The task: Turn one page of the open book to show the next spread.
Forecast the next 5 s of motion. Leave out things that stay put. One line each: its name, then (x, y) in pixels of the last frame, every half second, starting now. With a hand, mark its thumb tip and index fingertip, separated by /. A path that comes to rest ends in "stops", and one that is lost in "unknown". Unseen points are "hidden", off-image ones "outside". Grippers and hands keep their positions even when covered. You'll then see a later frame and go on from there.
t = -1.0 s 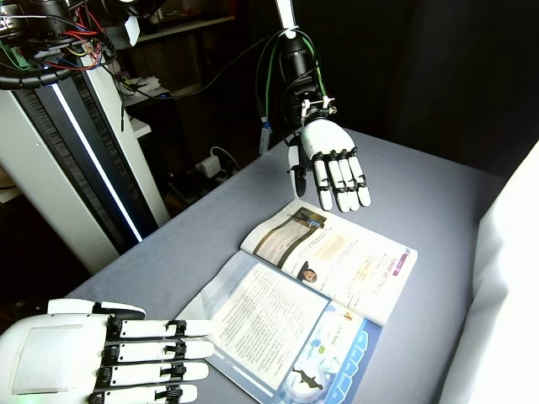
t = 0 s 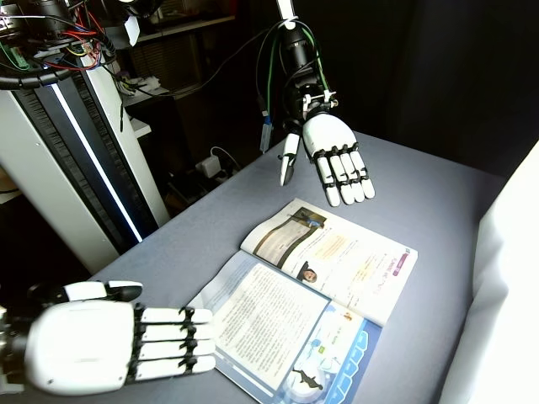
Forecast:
printed book page with blue illustration: (281, 335) (281, 335) (289, 324) (298, 311) (308, 297) (319, 280) (331, 261) (332, 252) (330, 252) (328, 258) (328, 259)
left white robot hand: (141, 290)/(211, 316) (150, 297)/(218, 320) (166, 291)/(232, 312) (184, 282)/(249, 300) (201, 274)/(265, 289) (221, 233)/(283, 238) (241, 185)/(302, 176) (225, 136)/(287, 110) (191, 145)/(254, 119) (169, 203)/(245, 202) (165, 248)/(239, 267)
right white robot hand: (283, 185)/(335, 205) (287, 183)/(339, 202) (292, 182)/(341, 200) (298, 181)/(341, 198) (303, 179)/(342, 196) (302, 181)/(338, 201) (300, 183)/(332, 207) (302, 184)/(334, 204) (307, 172)/(341, 189) (313, 162)/(353, 166) (302, 178)/(337, 185)

